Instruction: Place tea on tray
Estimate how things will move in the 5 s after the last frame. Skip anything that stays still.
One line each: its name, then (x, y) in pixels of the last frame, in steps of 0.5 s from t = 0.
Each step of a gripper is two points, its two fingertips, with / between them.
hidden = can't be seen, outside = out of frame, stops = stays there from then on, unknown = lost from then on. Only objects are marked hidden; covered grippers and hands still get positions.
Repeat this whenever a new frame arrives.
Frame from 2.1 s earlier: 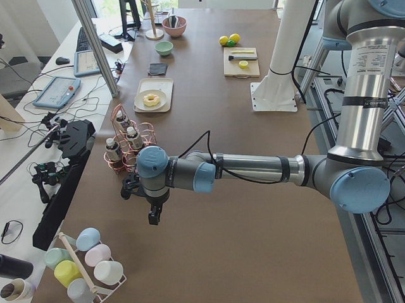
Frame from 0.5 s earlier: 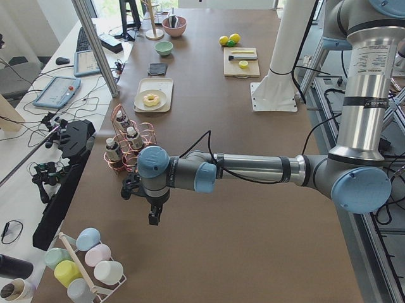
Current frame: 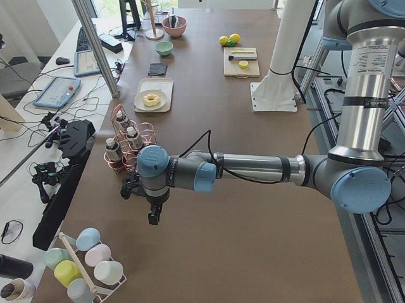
robot's left gripper: (157, 220)/(163, 197) (157, 220)/(163, 197) (157, 220)/(163, 198) (157, 220)/(163, 197) (149, 198)/(156, 177) (143, 155)/(155, 138) (143, 132)/(154, 118) (139, 127)/(149, 113) (129, 132)/(137, 118) (125, 134)/(133, 121) (128, 135)/(135, 124)

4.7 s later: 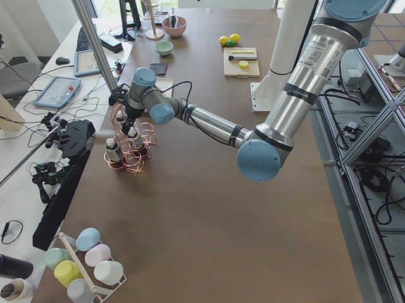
tea bottle with white cap: (137, 143) (137, 143) (137, 143) (137, 143) (137, 143) (137, 143) (135, 140) (132, 135) (132, 127) (133, 116) (149, 99)
robot's left gripper: (126, 134)/(133, 121) (129, 135)/(136, 125) (129, 135)/(135, 126) (126, 136)/(131, 126) (126, 136)/(132, 127) (127, 135)/(131, 128) (125, 131)/(128, 126) (118, 125)/(121, 121) (117, 116)/(120, 111) (116, 104)/(119, 98) (134, 84)/(137, 79)

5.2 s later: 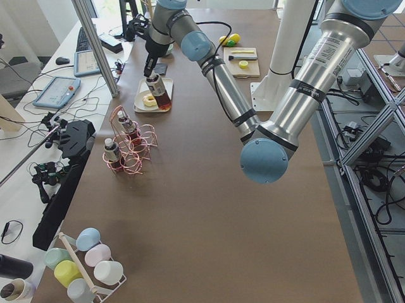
tea bottle with white cap: (159, 92) (173, 85) (188, 79) (193, 78) (197, 79) (200, 80) (202, 82) stops
robot's left gripper: (147, 77)/(150, 71) (172, 74)/(173, 68) (185, 67)/(185, 63) (191, 65)/(191, 61) (195, 66)/(196, 62) (199, 68)/(199, 65) (200, 69)/(201, 66) (200, 71)/(201, 68) (200, 72)/(201, 69) (201, 72)/(202, 63) (192, 70)/(195, 60)

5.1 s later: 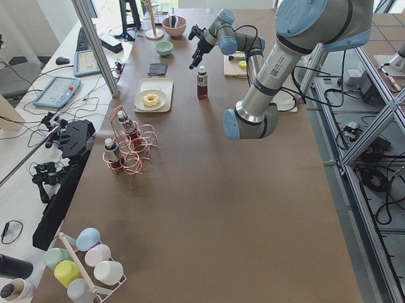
robot's left gripper: (191, 69)/(193, 60) (177, 79)/(181, 69) (171, 96)/(174, 85) (166, 134)/(168, 122) (154, 161)/(157, 145) (160, 179)/(161, 160) (170, 191)/(170, 171) (172, 198)/(171, 176) (171, 200)/(171, 178) (172, 203)/(171, 181) (171, 204)/(170, 182)
robot's right gripper: outside outside outside outside (191, 4)/outside (185, 10)/(184, 6) (183, 23)/(182, 19) (190, 39)/(189, 33) (200, 52)/(199, 45) (203, 62)/(202, 55) (201, 67)/(201, 58)

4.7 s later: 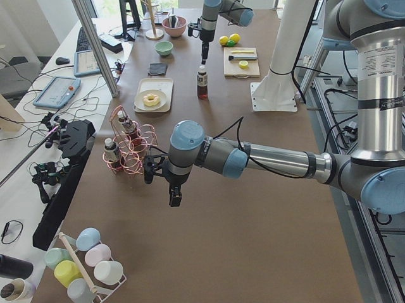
tea bottle with white cap: (202, 83) (202, 83) (202, 83) (202, 83) (202, 83) (200, 82) (198, 80) (188, 77) (172, 72) (157, 68) (153, 69)
robot's left gripper: (172, 204)/(170, 181) (171, 204)/(170, 182) (171, 205)/(170, 183) (170, 205)/(169, 182) (169, 203)/(168, 181) (168, 203)/(167, 180) (168, 203)/(167, 180) (168, 203)/(167, 180) (167, 202)/(166, 180) (165, 200)/(164, 178) (162, 199)/(162, 177)
robot's right gripper: (203, 64)/(202, 56) (200, 68)/(200, 59) (200, 69)/(200, 61) (200, 71)/(200, 62) (201, 72)/(201, 64) (202, 72)/(202, 66) (200, 70)/(200, 66) (188, 56)/(189, 53) (163, 48)/(163, 45) (148, 49)/(149, 46) (150, 55)/(151, 52)

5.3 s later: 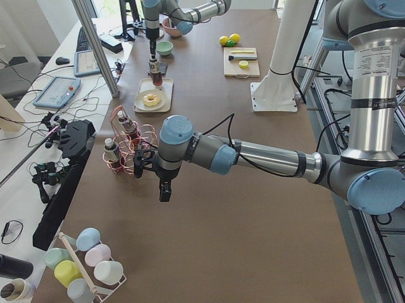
robot's left gripper: (162, 199)/(162, 177) (162, 199)/(162, 177) (162, 199)/(162, 177) (163, 200)/(162, 178) (164, 201)/(164, 179) (166, 200)/(166, 178) (167, 201)/(166, 179) (171, 208)/(169, 186) (175, 215)/(173, 193) stops
robot's right gripper: (152, 58)/(153, 55) (153, 60)/(153, 57) (151, 56)/(152, 49) (159, 40)/(160, 32) (178, 25)/(178, 16) (192, 5)/outside outside stops

